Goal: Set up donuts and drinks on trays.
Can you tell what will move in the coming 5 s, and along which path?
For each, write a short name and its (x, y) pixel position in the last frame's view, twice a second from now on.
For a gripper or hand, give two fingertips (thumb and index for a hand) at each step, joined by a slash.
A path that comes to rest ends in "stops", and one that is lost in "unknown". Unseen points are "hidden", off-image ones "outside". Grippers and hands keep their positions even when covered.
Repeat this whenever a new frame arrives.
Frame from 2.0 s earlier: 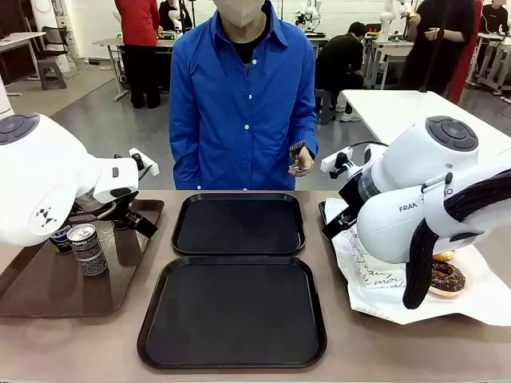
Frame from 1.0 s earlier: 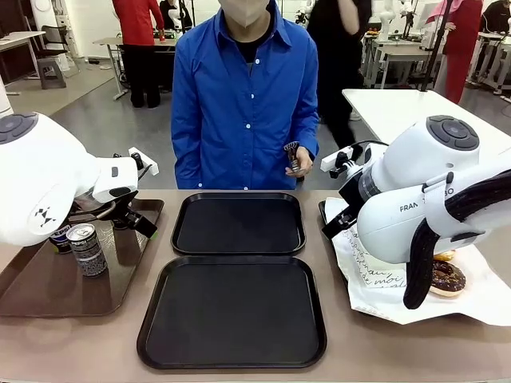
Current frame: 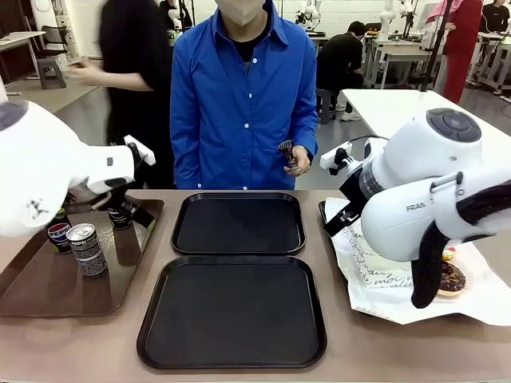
yellow frosted donut: hidden (410, 215) (410, 215) (410, 215) (410, 215) (410, 215) (410, 215) (410, 215) (409, 214) (407, 208) (403, 195)
metal tongs: (288, 154) (288, 155) (288, 156) (288, 157) (296, 158) (319, 158) (380, 155) (436, 166) (450, 182) (444, 172) (432, 166)
hand on the right: (284, 168)/(291, 173) (287, 168)/(291, 173) (287, 168)/(291, 174) (287, 169)/(291, 175) (296, 169)/(300, 175) (318, 165)/(324, 173) (375, 152)/(386, 164) (433, 161)/(445, 174) (445, 181)/(452, 193) (440, 169)/(447, 182) (428, 162)/(434, 173)
robot's left gripper: (151, 228)/(125, 211) (107, 210)/(79, 190) (90, 211)/(61, 191) (85, 193)/(67, 191) (25, 154)/(34, 184) (6, 171)/(8, 205) outside outside outside outside outside
robot's right gripper: (355, 213)/(328, 232) (387, 201)/(357, 226) (422, 201)/(390, 228) (438, 199)/(410, 200) (490, 234)/(479, 206) outside outside stops

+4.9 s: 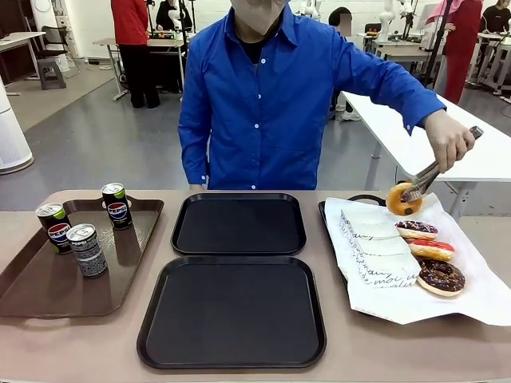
silver patterned soda can: (88, 251) (88, 251) (88, 251) (88, 251) (88, 251) (88, 251) (88, 251) (88, 251) (88, 251) (83, 250) (74, 249)
yellow frosted donut: (404, 199) (398, 178) (391, 163) (383, 158) (354, 144) (244, 160) (231, 173) (242, 203) (253, 233) (263, 264) (272, 295)
white paper box with script: (366, 222) (366, 222) (363, 221) (354, 220) (288, 193) (232, 188) (229, 188) (241, 219) (253, 251) (264, 279) (274, 306)
metal tongs: (440, 165) (402, 168) (376, 169) (368, 166) (348, 156) (280, 166) (271, 170) (280, 166) (289, 163) (291, 159) (290, 156)
hand on the left: (204, 201)/(199, 209) (266, 194)/(265, 202) (310, 191)/(313, 200) (326, 196)/(332, 208) (270, 177)/(279, 197) (216, 173)/(218, 186) (214, 174)/(216, 183) (222, 201)/(223, 215) (231, 228)/(230, 247) (227, 224)/(225, 241) (215, 199)/(212, 211)
hand on the right: (437, 160)/(442, 172) (395, 166)/(401, 177) (366, 169)/(373, 179) (358, 167)/(364, 177) (343, 166)/(349, 173) (288, 163)/(284, 172) (275, 165)/(271, 176) (279, 165)/(277, 177) (282, 164)/(283, 179) (283, 165)/(286, 179) (282, 168)/(286, 179)
robot's left gripper: outside (12, 156)/outside (67, 189)/(28, 195) (84, 222)/(45, 222) (82, 216)/(43, 216) (85, 219)/(46, 219) (100, 228)/(59, 227) (101, 236)/(60, 235) (102, 243)/(62, 243) (100, 242)/(70, 242) (96, 244)/(71, 244)

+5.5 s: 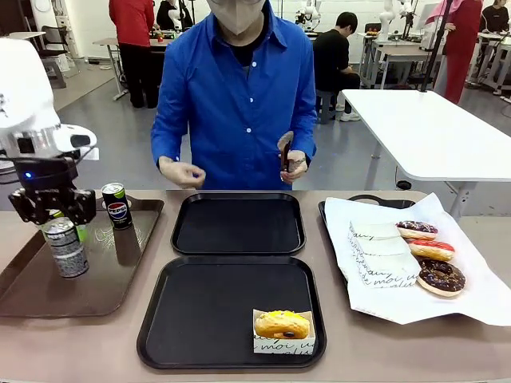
silver patterned soda can: (65, 248) (54, 245) (65, 244) (147, 249) (184, 264) (195, 273) (192, 276) stops
purple sprinkled donut: (417, 231) (417, 231) (417, 231) (417, 231) (417, 231) (417, 231) (417, 231) (416, 227) (414, 220) (406, 193) (386, 167)
metal tongs: (288, 153) (275, 152) (267, 151) (274, 154) (321, 159) (393, 172) (446, 183) (451, 182) (441, 176) (411, 173) (369, 172)
hand on the left: (204, 173)/(200, 181) outside outside outside outside outside outside outside outside (219, 168)/(218, 176) (263, 180)/(267, 189)
hand on the right: (282, 171)/(286, 178) (266, 169)/(271, 177) (256, 169)/(262, 176) (266, 168)/(273, 176) (318, 160)/(327, 174) (388, 166)/(406, 177) (441, 178)/(459, 191) (448, 178)/(462, 192) (438, 171)/(453, 181) (405, 168)/(416, 175) (357, 170)/(366, 180)
robot's left gripper: (81, 239)/(53, 238) (60, 231)/(30, 229) (71, 231)/(42, 228) (172, 250)/(149, 238) (215, 267)/(194, 254) (209, 272)/(190, 259) (210, 276)/(187, 257) (212, 269)/(183, 248) (202, 245)/(169, 227) (195, 247)/(161, 228) (175, 217)/(139, 206)

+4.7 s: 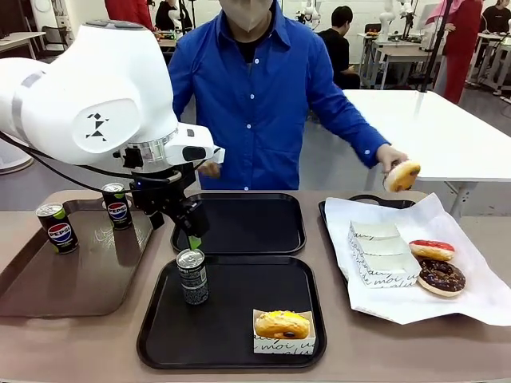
purple sprinkled donut: (402, 176) (381, 165) (371, 162) (353, 156) (306, 150) (245, 151) (225, 164) (237, 178) (254, 191) (272, 223) (272, 223)
white paper box with script: (375, 237) (375, 237) (370, 234) (323, 211) (256, 182) (232, 183) (227, 186) (239, 194) (254, 203) (273, 232) (273, 232)
metal tongs: (394, 172) (363, 171) (354, 169) (344, 165) (317, 158) (280, 157) (268, 160) (286, 155) (310, 147) (315, 146) (306, 148)
hand on the left: (219, 168)/(218, 176) (298, 193)/(303, 206) (348, 214)/(354, 230) (306, 195)/(311, 210) (241, 168)/(243, 184) (218, 168)/(217, 180) (211, 168)/(210, 180) (221, 177)/(222, 189) (235, 189)/(237, 200) (255, 219)/(258, 233) (223, 160)/(222, 169)
hand on the right: (385, 168)/(394, 175) (351, 169)/(360, 180) (341, 168)/(350, 180) (334, 168)/(341, 179) (314, 165)/(317, 175) (286, 157)/(284, 167) (276, 155)/(273, 165) (288, 150)/(285, 164) (304, 145)/(301, 163) (305, 144)/(304, 163) (301, 144)/(296, 164)
robot's left gripper: (195, 246)/(161, 228) (141, 187)/(102, 183) (74, 170)/(29, 170) (55, 193)/(10, 197) (56, 191)/(11, 194) (56, 193)/(11, 196) (63, 199)/(21, 202) (67, 205)/(27, 209) (73, 214)/(34, 218) (75, 219)/(36, 223) (68, 224)/(54, 226)

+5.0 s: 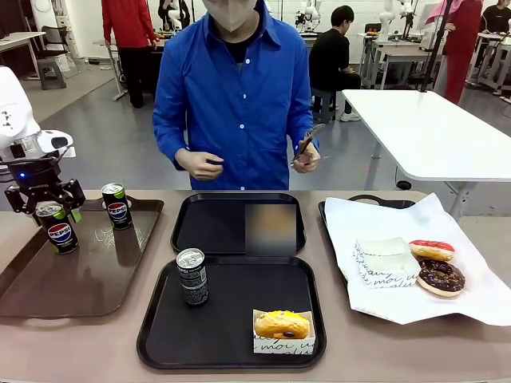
black and green Pepsi can: (57, 228) (60, 228) (54, 226) (29, 222) (1, 217) (5, 213) (24, 191) (42, 190) (60, 189) (100, 186) (145, 182)
white paper box with script: (382, 254) (382, 254) (382, 254) (382, 254) (382, 254) (382, 254) (373, 247) (324, 213) (276, 180) (253, 175) (238, 177)
metal tongs: (306, 148) (294, 157) (290, 155) (296, 156) (308, 158) (321, 156) (329, 154) (343, 159) (357, 163) (394, 182) (437, 203)
hand on the left: (223, 160)/(222, 169) (180, 195)/(176, 203) outside outside (198, 183)/(192, 193) (261, 164)/(261, 174) (334, 197)/(335, 208) (295, 185)/(295, 198) (255, 172)/(255, 188) (238, 168)/(236, 183) (225, 166)/(222, 180)
hand on the right: (301, 144)/(296, 164) (281, 154)/(275, 167) (276, 152)/(271, 165) (281, 152)/(278, 165) (296, 151)/(290, 166) (321, 146)/(302, 164) (328, 143)/(310, 162) (341, 149)/(324, 166) (353, 155)/(337, 170) (391, 173)/(383, 188) (435, 193)/(437, 211)
robot's left gripper: (68, 224)/(54, 226) (63, 226)/(61, 227) (72, 225)/(49, 227) (35, 209)/(7, 210) outside outside (45, 187)/(18, 183) (80, 188)/(58, 181) (78, 190)/(57, 183) (126, 180)/(107, 174) (168, 173)/(151, 169)

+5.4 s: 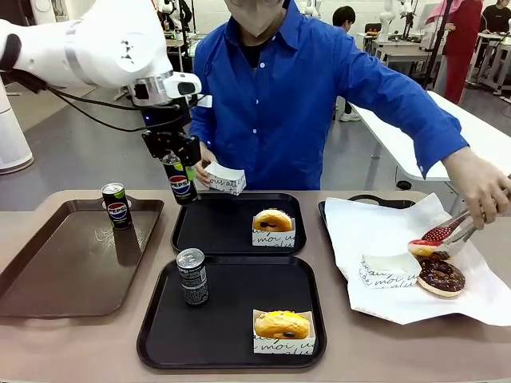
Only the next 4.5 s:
black and green Pepsi can: (180, 179) (184, 188) (188, 197) (189, 200) (145, 198) (120, 198) (109, 198) (102, 199) stops
red frosted donut: (430, 250) (357, 206) (283, 163) (241, 168) (262, 189) (271, 198) stops
white paper box with script: (225, 179) (231, 183) (238, 187) (240, 187) (262, 200) (271, 207) stops
metal tongs: (471, 220) (395, 190) (319, 160) (284, 162) (310, 148) (314, 141) (303, 139) (297, 137) (300, 138) (303, 138)
hand on the left: (216, 164)/(210, 177) (219, 168)/(217, 181) (223, 172)/(223, 184) (224, 172)/(224, 182) (245, 187)/(248, 198) (234, 194)/(236, 204) (202, 194)/(200, 203) (183, 193)/(178, 201) (185, 190)/(179, 200) (186, 188)/(180, 199)
hand on the right: (471, 209)/(480, 228) (403, 182)/(406, 198) (334, 155)/(333, 168) (294, 153)/(289, 165) (311, 144)/(312, 161) (309, 140)/(313, 159) (294, 140)/(299, 158) (286, 140)/(291, 158) (289, 140)/(292, 159) (291, 140)/(294, 159)
robot's left gripper: (191, 179)/(174, 175) (199, 193)/(183, 188) (200, 202)/(184, 196) (201, 203)/(184, 198) (170, 202)/(154, 196) (113, 198)/(95, 190) stops

